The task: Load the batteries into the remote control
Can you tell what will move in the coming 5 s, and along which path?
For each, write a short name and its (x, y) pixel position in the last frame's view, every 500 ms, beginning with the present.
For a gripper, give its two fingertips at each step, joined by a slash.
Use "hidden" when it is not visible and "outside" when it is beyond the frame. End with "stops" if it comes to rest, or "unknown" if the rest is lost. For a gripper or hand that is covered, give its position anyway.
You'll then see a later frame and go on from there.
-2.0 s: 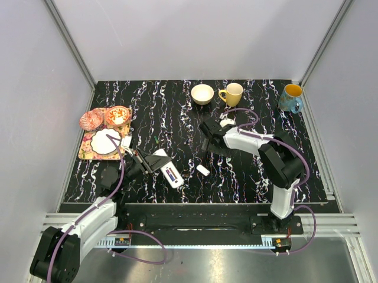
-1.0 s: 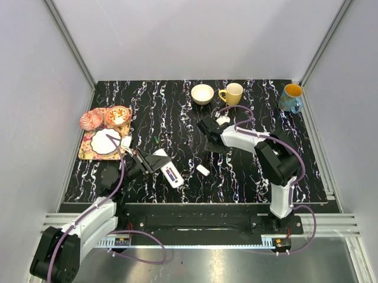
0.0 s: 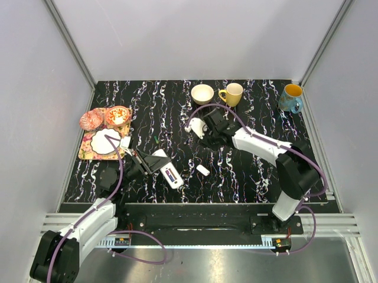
white remote control: (168, 169) (168, 169) (168, 170) (168, 170) (168, 169) (168, 169) (168, 169) (168, 169) (169, 169) (170, 170) (180, 169)
left gripper: (171, 159)/(164, 165) (171, 159)/(164, 165) (171, 159)/(164, 166) (171, 159)/(164, 166) (171, 159)/(164, 165) (171, 159)/(164, 165) (171, 159)/(164, 165) (171, 159)/(164, 165) (171, 159)/(164, 165) (173, 160)/(166, 166) (183, 158)/(176, 165)
right gripper: (209, 148)/(213, 149) (209, 161)/(216, 164) (205, 161)/(217, 167) (201, 146)/(214, 155) (189, 130)/(198, 137) (209, 131)/(217, 136) (208, 152)/(218, 157) (209, 157)/(217, 160) (210, 157)/(216, 160) (215, 158)/(220, 160) (211, 150)/(216, 157)

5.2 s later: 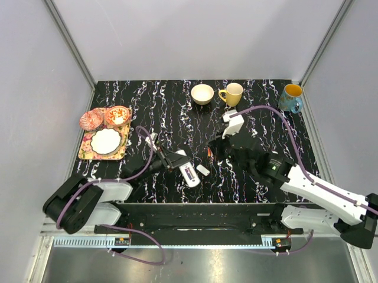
white remote control: (187, 169) (190, 161) (191, 160) (191, 160) (192, 160) (192, 160) (193, 160) (193, 159) (193, 159) (192, 157) (191, 154)
red-orange battery: (209, 152) (197, 161) (195, 163) (195, 163) (196, 164) (198, 165) (198, 166) (198, 166) (197, 165) hidden hidden
left gripper: (190, 157)/(182, 164) (193, 150)/(186, 157) (194, 149)/(187, 156) (194, 149)/(187, 156) (195, 149)/(188, 156) (195, 149)/(189, 156) (196, 149)/(190, 156) (196, 148)/(190, 155) (196, 148)/(190, 154) (195, 146)/(189, 152) (194, 143)/(188, 150)
right gripper: (208, 145)/(212, 155) (195, 154)/(200, 162) (194, 155)/(198, 164) (194, 156)/(199, 164) (195, 157)/(200, 165) (196, 159)/(201, 166) (197, 159)/(201, 167) (196, 159)/(201, 167) (195, 159)/(200, 167) (194, 157)/(199, 166) (194, 156)/(199, 165)

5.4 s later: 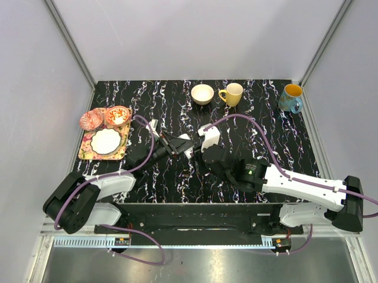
white remote control: (191, 153) (193, 154) (194, 155) (195, 156) (197, 156) (199, 156) (200, 154) stops
left gripper: (193, 141)/(188, 149) (195, 143)/(189, 150) (197, 144)/(190, 151) (198, 144)/(191, 151) (199, 144)/(193, 151) (201, 144)/(194, 151) (202, 142)/(196, 149) stops
right gripper: (194, 154)/(198, 165) (195, 156)/(199, 165) (196, 156)/(200, 165) (198, 153)/(203, 164) (201, 150)/(206, 161) (204, 147)/(209, 158) (203, 148)/(208, 158) (203, 149)/(208, 158) (203, 150)/(209, 159) (204, 152)/(209, 161) (203, 154)/(208, 162)

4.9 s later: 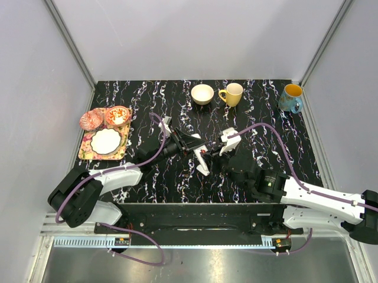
right gripper: (204, 154)/(209, 162) (202, 152)/(208, 163) (204, 147)/(211, 161) (203, 143)/(213, 157) (197, 148)/(209, 155) stops

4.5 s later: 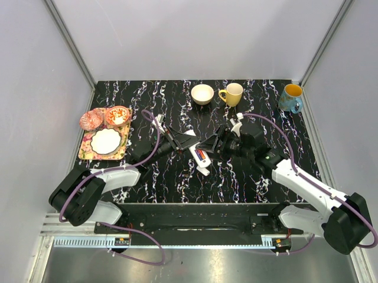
white remote control: (198, 149) (198, 149) (197, 147) (189, 153) (175, 158) (175, 163) stops
red-orange battery: (202, 154) (202, 154) (201, 153) (192, 157) (180, 163) (179, 167) stops
left gripper: (199, 138)/(193, 145) (200, 137)/(194, 144) (198, 137)/(193, 144) (190, 142)/(184, 148) (178, 147)/(171, 154) (178, 152)/(171, 159) stops
right gripper: (197, 147)/(209, 154) (197, 147)/(210, 154) (196, 146)/(209, 153) (212, 141)/(224, 148) (201, 159)/(209, 174) (197, 161)/(207, 171) (198, 164)/(206, 173) (197, 166)/(205, 174) (197, 166)/(204, 174) (198, 168)/(204, 175) (203, 165)/(209, 172)

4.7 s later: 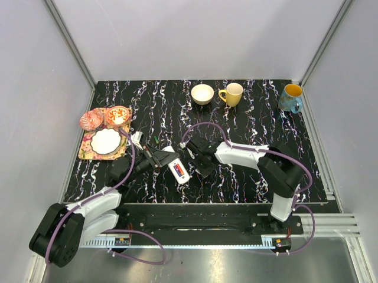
white remote control: (176, 165) (178, 162) (192, 155) (198, 152) (200, 153) (202, 154) stops
red-orange battery: (180, 170) (182, 167) (196, 159) (203, 156) (204, 157) hidden hidden hidden hidden hidden hidden
white battery cover: hidden hidden (212, 151) (205, 154) (203, 157) (203, 158) stops
left gripper: (179, 154)/(172, 161) (181, 152)/(174, 159) (194, 143)/(188, 150) (199, 141)/(193, 149) (201, 143)/(195, 150) (202, 143)/(196, 150) stops
right gripper: (198, 169)/(204, 176) (208, 162)/(213, 169) (213, 148)/(217, 159) (206, 151)/(211, 162) (202, 153)/(207, 164) stops

